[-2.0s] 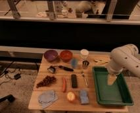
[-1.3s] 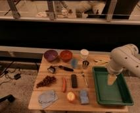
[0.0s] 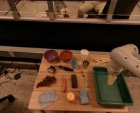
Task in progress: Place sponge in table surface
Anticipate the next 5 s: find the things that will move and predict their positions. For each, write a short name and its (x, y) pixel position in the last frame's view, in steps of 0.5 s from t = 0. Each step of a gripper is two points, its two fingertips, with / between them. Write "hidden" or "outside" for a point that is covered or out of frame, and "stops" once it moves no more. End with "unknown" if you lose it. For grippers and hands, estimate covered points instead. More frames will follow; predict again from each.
robot's right gripper: (109, 83)/(105, 67) (109, 83)/(105, 67) (109, 83)/(105, 67) (109, 83)/(105, 67) (109, 83)/(105, 67) (109, 83)/(105, 67) (109, 83)/(105, 67) (109, 84)/(105, 68) (104, 89)/(100, 72) (99, 93)/(94, 76) (96, 99)/(91, 81)

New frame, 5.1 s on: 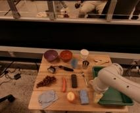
blue sponge: (84, 97) (84, 97) (84, 97) (84, 97) (84, 97) (84, 97) (84, 97) (84, 98) (84, 98) (85, 97) (86, 94)
robot's right gripper: (96, 100)/(90, 82) (91, 103)/(84, 85) (88, 104)/(82, 87) (86, 107)/(79, 89) (84, 106)/(78, 90) (84, 106)/(78, 89) (84, 105)/(79, 89) (85, 105)/(80, 90) (84, 102)/(81, 93) (84, 99)/(82, 93) (85, 94)/(84, 88)

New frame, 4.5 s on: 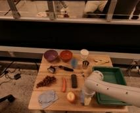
blue sponge: (85, 97) (86, 94) (86, 90) (87, 88) (86, 89) (86, 90) (86, 92) (86, 94) (86, 95) (85, 96) (85, 97)
robot's right gripper: (84, 99)/(82, 93) (85, 94)/(84, 88) (86, 91)/(85, 84) (86, 90)/(85, 84) (86, 90)/(84, 84) (86, 91)/(85, 85) (86, 94)/(84, 87) (85, 96)/(84, 90) (85, 98)/(83, 92) (85, 99)/(83, 92) (86, 102)/(82, 89)

